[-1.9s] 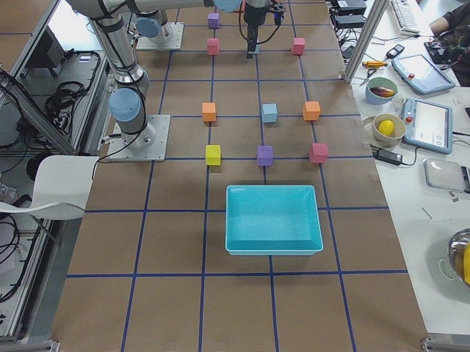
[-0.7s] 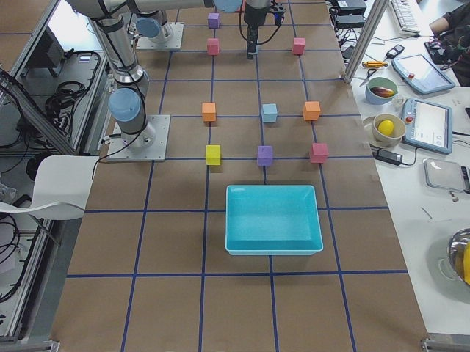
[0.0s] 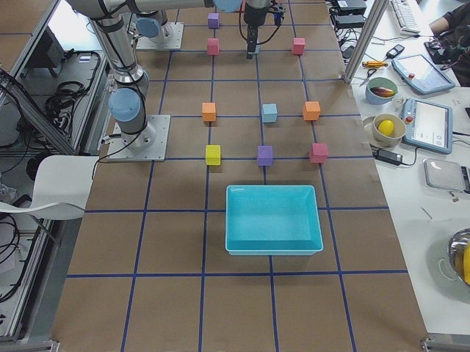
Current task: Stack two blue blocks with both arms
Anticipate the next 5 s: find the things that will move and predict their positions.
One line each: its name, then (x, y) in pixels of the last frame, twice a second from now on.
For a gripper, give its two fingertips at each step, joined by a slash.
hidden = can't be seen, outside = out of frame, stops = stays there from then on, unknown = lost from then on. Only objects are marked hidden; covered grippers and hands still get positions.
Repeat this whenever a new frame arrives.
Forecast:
light blue block: (269, 113) (269, 113) (269, 113) (269, 113) (269, 113) (269, 113) (269, 113) (269, 113) (272, 108) (275, 102) (279, 97)
robot's right gripper: (250, 44)/(250, 58) (250, 44)/(250, 58) (250, 44)/(250, 58) (250, 44)/(250, 58) (263, 58)/(263, 72) (278, 76)/(279, 90) (277, 92)/(279, 105) (270, 102)/(272, 116) (267, 108)/(269, 119) (271, 107)/(272, 116) (277, 95)/(278, 103)

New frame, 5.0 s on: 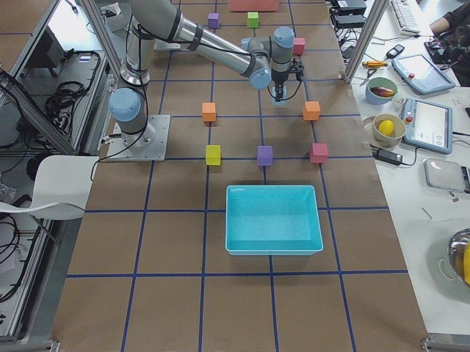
light blue block: (279, 96) (269, 84) (259, 72) stops
light blue block: hidden hidden hidden hidden hidden hidden hidden (254, 45) (258, 43) (260, 52) (259, 60)
robot's left gripper: outside outside outside outside outside/(250, 7) (249, 24)/(251, 34) (248, 39)/(251, 47) (251, 42)/(252, 47) (256, 40)/(257, 44) (258, 49)/(257, 53) (258, 57)/(258, 62)
robot's right gripper: (277, 93)/(278, 102) (270, 75)/(269, 83) (258, 69)/(257, 76) (257, 68)/(256, 77) (260, 64)/(259, 76) (266, 63)/(264, 76) (260, 55)/(260, 69) (251, 49)/(251, 64) stops

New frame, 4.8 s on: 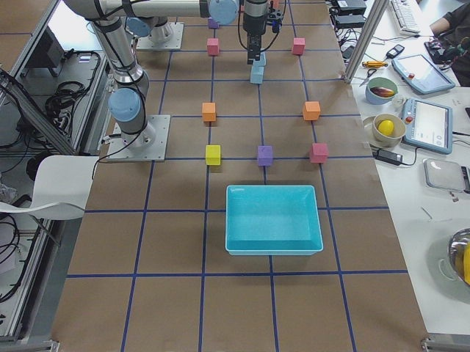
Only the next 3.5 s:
robot's left gripper: (257, 54)/(257, 59) (258, 59)/(258, 63) (258, 60)/(257, 65) (257, 58)/(256, 66) (255, 48)/(255, 57) (248, 12)/(251, 20) outside outside

